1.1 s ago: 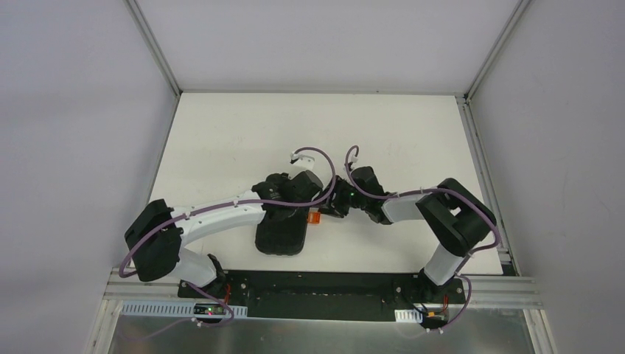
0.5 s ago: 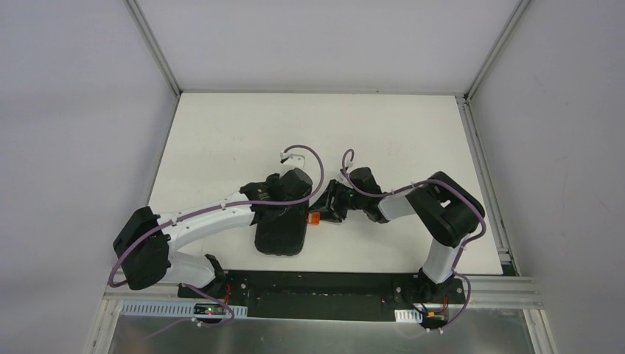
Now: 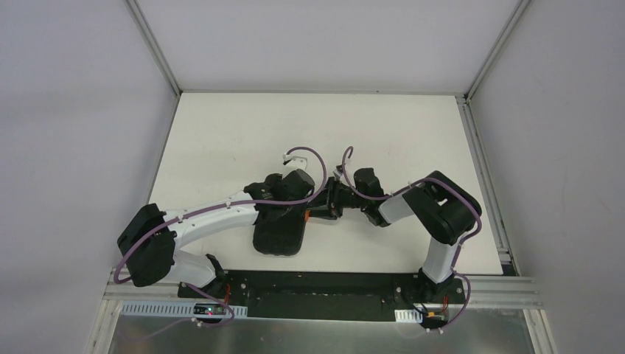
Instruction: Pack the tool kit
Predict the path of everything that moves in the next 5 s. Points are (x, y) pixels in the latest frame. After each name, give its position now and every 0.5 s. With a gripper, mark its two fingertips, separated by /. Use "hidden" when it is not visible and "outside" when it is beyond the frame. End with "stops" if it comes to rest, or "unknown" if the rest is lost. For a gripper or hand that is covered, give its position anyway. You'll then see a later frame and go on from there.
black tool case with orange latch: (281, 214) (281, 214) (280, 214) (280, 214) (280, 214) (280, 214) (280, 214) (283, 211) (289, 207) (294, 205) (294, 205)
robot's left gripper: (289, 202)/(301, 204) (290, 202)/(302, 205) (291, 203)/(303, 205) (289, 201)/(307, 204) (259, 191)/(280, 189) (255, 205)/(275, 199) (258, 207)/(277, 202) (264, 204)/(281, 199) (271, 199)/(289, 192) (229, 164)/(257, 156) (168, 173)/(201, 161)
robot's right gripper: (303, 207)/(307, 213) (303, 206)/(307, 212) (304, 209)/(308, 216) (303, 211)/(307, 216) (305, 209)/(310, 214) (311, 217)/(312, 217) (309, 217)/(309, 217) (308, 220)/(308, 220) (332, 203)/(337, 206) (418, 162)/(443, 176) (480, 183)/(508, 203)

